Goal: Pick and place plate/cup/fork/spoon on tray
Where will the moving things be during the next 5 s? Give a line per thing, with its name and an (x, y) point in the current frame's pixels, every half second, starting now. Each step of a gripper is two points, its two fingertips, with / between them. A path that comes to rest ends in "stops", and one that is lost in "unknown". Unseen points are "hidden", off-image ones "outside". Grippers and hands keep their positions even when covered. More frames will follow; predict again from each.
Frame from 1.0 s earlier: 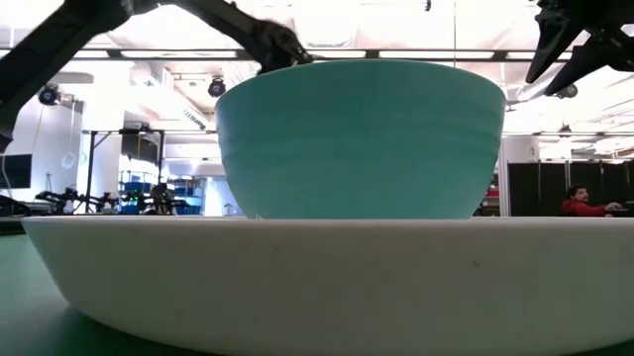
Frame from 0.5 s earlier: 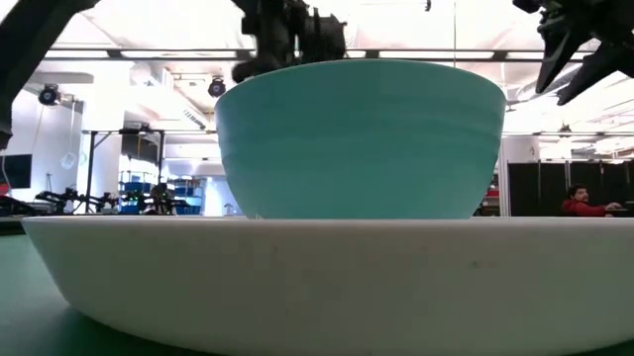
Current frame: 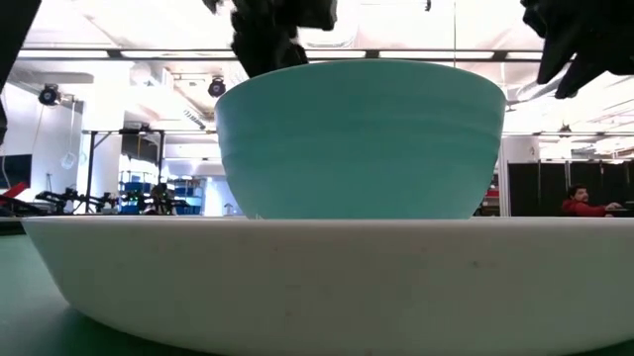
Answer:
pale green spoon: hidden (250, 53) (266, 80) (267, 90) (270, 117) (273, 145) (273, 150) stops
robot's left gripper: (281, 109)/(281, 109) (257, 62)/(257, 62) (274, 90)/(274, 90) (276, 105)/(275, 102) (289, 99)/(288, 91) outside outside outside outside outside (144, 12)/(140, 6)
robot's right gripper: (542, 86)/(556, 97) (539, 70)/(550, 82) (533, 75)/(545, 86) (537, 79)/(549, 89) (543, 78)/(554, 89) outside outside outside outside outside outside

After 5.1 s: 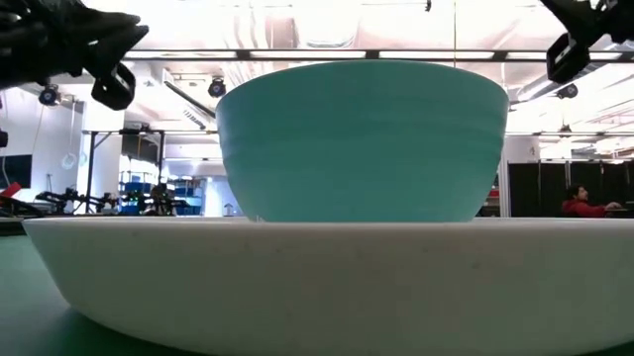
robot's left gripper: (148, 30)/(144, 24) (162, 75)/(159, 70) (163, 81)/(161, 76) stops
robot's right gripper: outside (517, 47)/(512, 58) (512, 72)/(509, 81) stops

